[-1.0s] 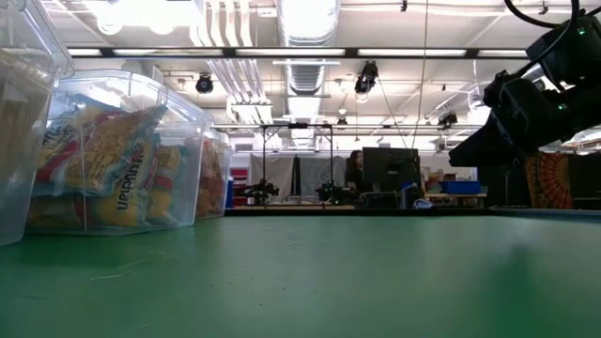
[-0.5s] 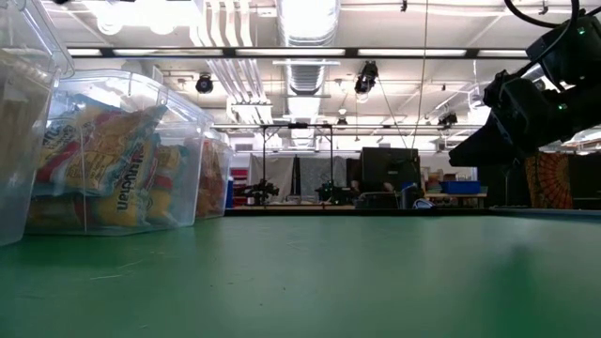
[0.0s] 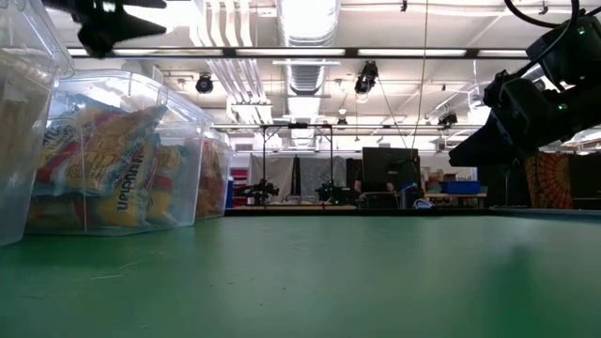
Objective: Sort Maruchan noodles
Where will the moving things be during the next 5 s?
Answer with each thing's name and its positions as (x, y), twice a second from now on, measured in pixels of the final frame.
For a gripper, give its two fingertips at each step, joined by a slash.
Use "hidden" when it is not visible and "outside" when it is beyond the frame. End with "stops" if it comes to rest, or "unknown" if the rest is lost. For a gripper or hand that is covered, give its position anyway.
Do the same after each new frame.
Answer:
robot's left gripper: (166, 24)/(166, 2) (156, 73)/(155, 52) (137, 56)/(114, 28) (134, 73)/(111, 46) stops

